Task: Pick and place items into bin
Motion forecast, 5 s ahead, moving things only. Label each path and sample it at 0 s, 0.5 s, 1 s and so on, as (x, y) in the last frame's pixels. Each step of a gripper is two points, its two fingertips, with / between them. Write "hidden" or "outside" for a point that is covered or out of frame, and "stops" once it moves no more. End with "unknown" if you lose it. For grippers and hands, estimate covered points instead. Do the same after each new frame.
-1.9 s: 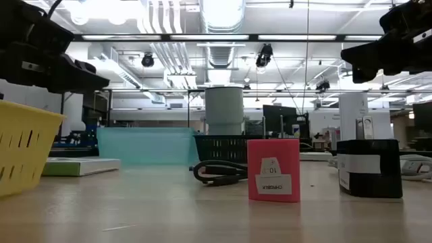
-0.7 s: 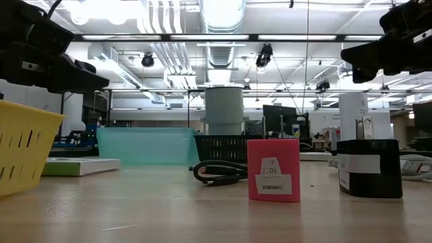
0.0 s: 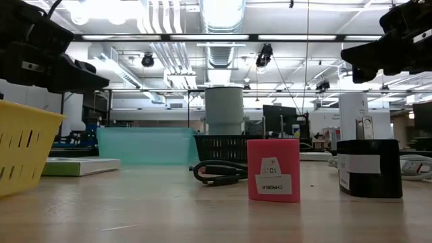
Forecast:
robot's left gripper: (105, 89)/(105, 89) (105, 89)/(105, 89) (105, 89)/(105, 89) (105, 89)/(105, 89) (114, 40)/(114, 40) (112, 15)/(112, 15) (118, 22)/outside (120, 27)/outside stops
robot's right gripper: (340, 54)/(340, 54) (340, 54)/(340, 54) (337, 54)/(337, 54) (328, 59)/(328, 59) (328, 61)/(328, 61) (328, 53)/(328, 53) (324, 28)/(325, 36) (328, 55)/(336, 63) (323, 91)/(336, 97) (321, 125)/(339, 128) (311, 145)/(328, 148)

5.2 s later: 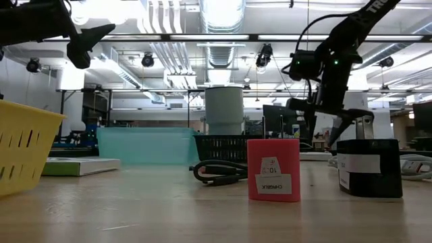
white flat box with green edge: (313, 156) (313, 156) (313, 156) (313, 157) (313, 137) (314, 118) (294, 72) (262, 48) (252, 45) (250, 34) (250, 32)
robot's left gripper: (120, 29)/(115, 2) (120, 29)/(115, 3) (120, 30)/(115, 4) (120, 31)/(115, 5) (121, 33)/(116, 7) (120, 33)/(115, 6) (124, 38)/(120, 11) (137, 37)/(134, 9) (175, 30)/(181, 7) (218, 25)/(228, 3) (228, 31)/(241, 13)
robot's right gripper: (311, 142)/(327, 145) (320, 146)/(338, 148) (325, 162)/(343, 162) (327, 164)/(336, 164) (343, 163)/(343, 163) (329, 127)/(329, 127) (302, 76)/(302, 76) (270, 57)/(270, 57) (259, 52)/(259, 52) (257, 40)/(257, 40) (257, 38)/(257, 38)

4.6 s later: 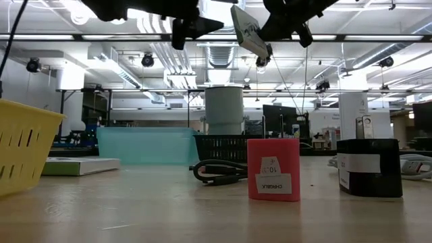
white flat box with green edge: (250, 32) (250, 31) (249, 29) (248, 27) (244, 23) (202, 21) (149, 22) hidden hidden (8, 36) (12, 24)
robot's left gripper: (223, 26)/(234, 4) (227, 33)/(240, 15) (229, 36)/(239, 21) (238, 24)/(239, 23) (234, 18)/(234, 18) (201, 15)/(202, 14) outside outside outside outside outside
robot's right gripper: (257, 39)/(257, 39) (257, 38)/(257, 38) (256, 33)/(256, 33) (255, 32)/(255, 32) (265, 24)/(268, 26) (273, 14)/(277, 17) (273, 16)/(276, 19) (272, 16)/(276, 20) (273, 17)/(276, 21) (274, 21)/(277, 23) (274, 21)/(277, 24)

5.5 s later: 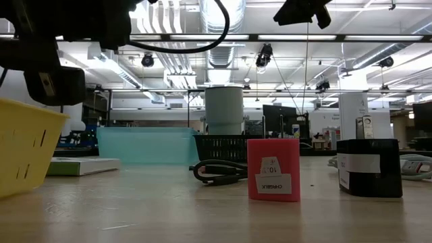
green and white flat box: (76, 166) (76, 166) (76, 166) (76, 166) (76, 166) (74, 166) (72, 157) (63, 109) (58, 63) (35, 48) (17, 71)
robot's left gripper: outside outside (65, 110)/(47, 95) (40, 143)/(11, 135) (38, 148)/(6, 138) (22, 164)/outside (9, 174)/(6, 174) outside (37, 16)/(37, 16) outside outside

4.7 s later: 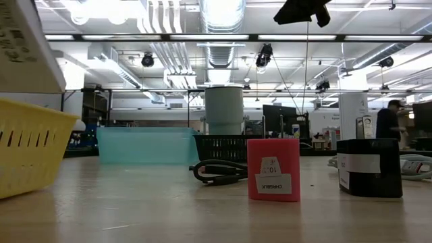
green and white flat box: (20, 49) (15, 86) hidden hidden hidden hidden hidden hidden hidden hidden hidden
robot's left gripper: outside outside outside outside (50, 25)/outside (168, 33)/(164, 11) (183, 59)/(185, 47) (185, 56)/(183, 50) (184, 58)/(182, 55) stops
robot's right gripper: (274, 21)/(276, 22) (275, 21)/(276, 22) (275, 21)/(276, 22) (275, 21)/(276, 22) (275, 21)/(276, 23) (269, 13)/(270, 16) (292, 33)/(299, 49) (334, 43)/(353, 60) outside outside outside

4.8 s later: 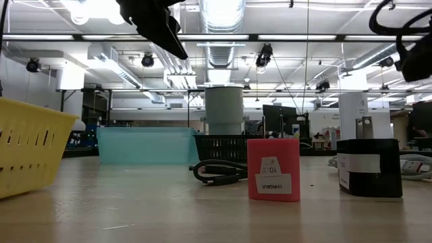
black cable with red strap: hidden hidden hidden hidden (387, 86) (317, 33) (313, 25) (310, 23) (307, 21) (306, 17) (304, 13)
coiled white cable: (385, 167) (385, 167) (382, 166) (377, 166) (372, 165) stops
robot's left gripper: (185, 58)/(182, 55) (184, 59)/(181, 56) (184, 59)/(181, 56) (186, 58)/(183, 55) (199, 45)/(196, 37) (228, 45)/(223, 25) (277, 3)/outside (289, 22)/(284, 1) (289, 35)/(288, 15) (288, 37)/(287, 18) (287, 29)/(283, 9)
robot's right gripper: outside outside outside outside (353, 79)/(356, 81) (315, 4)/(316, 6) outside/(315, 1) outside outside outside outside

